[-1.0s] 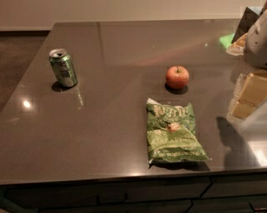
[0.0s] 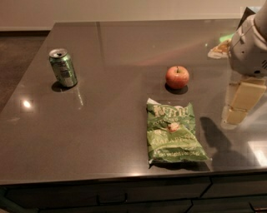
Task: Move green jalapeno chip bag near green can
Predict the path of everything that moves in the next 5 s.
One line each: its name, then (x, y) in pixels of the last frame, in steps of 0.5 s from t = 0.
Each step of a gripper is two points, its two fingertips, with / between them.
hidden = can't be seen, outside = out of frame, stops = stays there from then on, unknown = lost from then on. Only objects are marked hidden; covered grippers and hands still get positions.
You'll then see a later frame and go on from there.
green jalapeno chip bag: (174, 133) (174, 133) (174, 133) (174, 133) (174, 133) (174, 132) (173, 129) (169, 125) (161, 118) (140, 104) (116, 91)
robot gripper: (209, 56)/(225, 126) (192, 69)/(219, 135) (176, 82)/(214, 144) (164, 93)/(210, 151) (161, 101)/(209, 155) (162, 110)/(200, 152) (168, 122)/(187, 141) (169, 122)/(178, 133) (161, 116)/(166, 121) (142, 103)/(145, 108) (118, 91)/(120, 96)

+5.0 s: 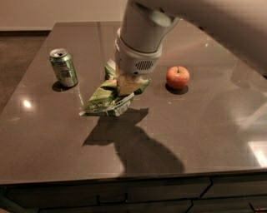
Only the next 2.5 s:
green jalapeno chip bag: (116, 91) (105, 87) (99, 86) (97, 83) (97, 83) (97, 85)
robot gripper: (118, 91)/(120, 96) (107, 86)/(108, 90) (100, 83)/(101, 87) (98, 80)/(99, 84) (97, 76)/(100, 87) (98, 74)/(101, 91)

